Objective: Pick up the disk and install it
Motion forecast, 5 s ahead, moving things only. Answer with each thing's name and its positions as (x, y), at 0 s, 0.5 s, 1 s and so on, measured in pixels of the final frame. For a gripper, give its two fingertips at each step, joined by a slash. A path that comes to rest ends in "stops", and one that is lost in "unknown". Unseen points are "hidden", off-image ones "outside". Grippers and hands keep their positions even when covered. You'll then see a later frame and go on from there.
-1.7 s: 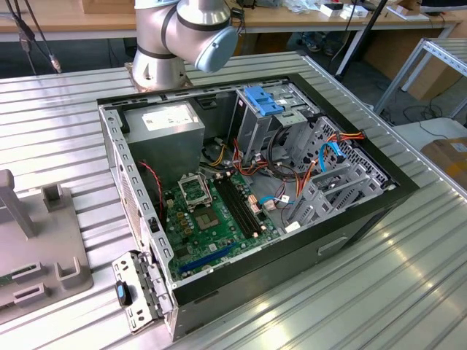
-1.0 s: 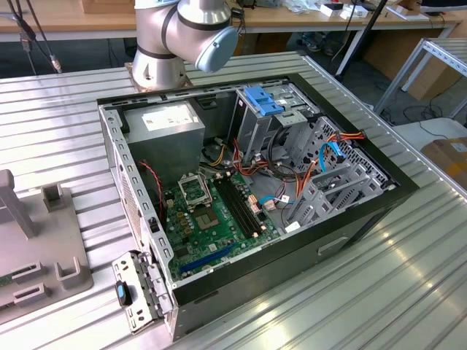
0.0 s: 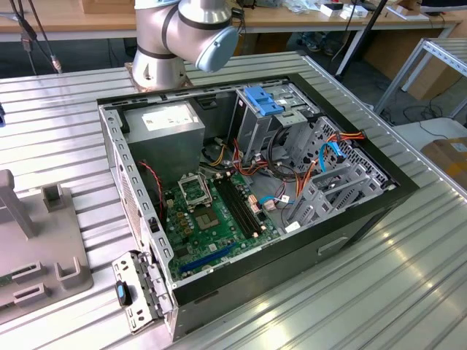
hard disk in blue caddy: (1, 116) (5, 107) (8, 99) (10, 91) (13, 81) (18, 72) (22, 66) (27, 64) (33, 62) (41, 61) (49, 60)
gripper: outside outside outside outside outside outside outside outside outside outside (7, 17)/(10, 30)

